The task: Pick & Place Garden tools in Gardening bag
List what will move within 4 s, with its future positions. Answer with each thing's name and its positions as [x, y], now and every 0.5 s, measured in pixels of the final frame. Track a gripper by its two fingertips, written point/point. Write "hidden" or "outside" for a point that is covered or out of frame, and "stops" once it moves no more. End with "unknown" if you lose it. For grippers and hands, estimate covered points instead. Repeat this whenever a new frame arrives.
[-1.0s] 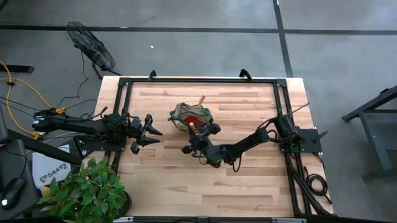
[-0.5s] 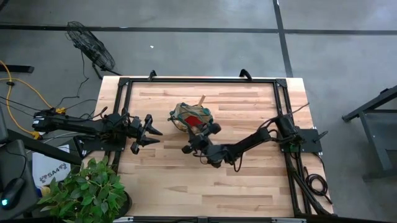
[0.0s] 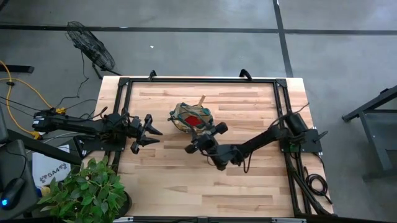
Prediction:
robot's left gripper: [162, 135]/[160, 141] [161, 133]/[159, 139] [162, 128]/[161, 134] [158, 125]/[157, 131] [157, 124]/[157, 130] [157, 126]/[157, 132] [157, 127]/[156, 134] stops
robot's right gripper: [191, 124]/[199, 118] [210, 125]/[216, 119] [230, 124]/[231, 117] [241, 131]/[241, 124] [242, 128]/[242, 122] [247, 125]/[247, 119] [247, 128]/[248, 122] [248, 134]/[247, 127] [248, 134]/[247, 127]

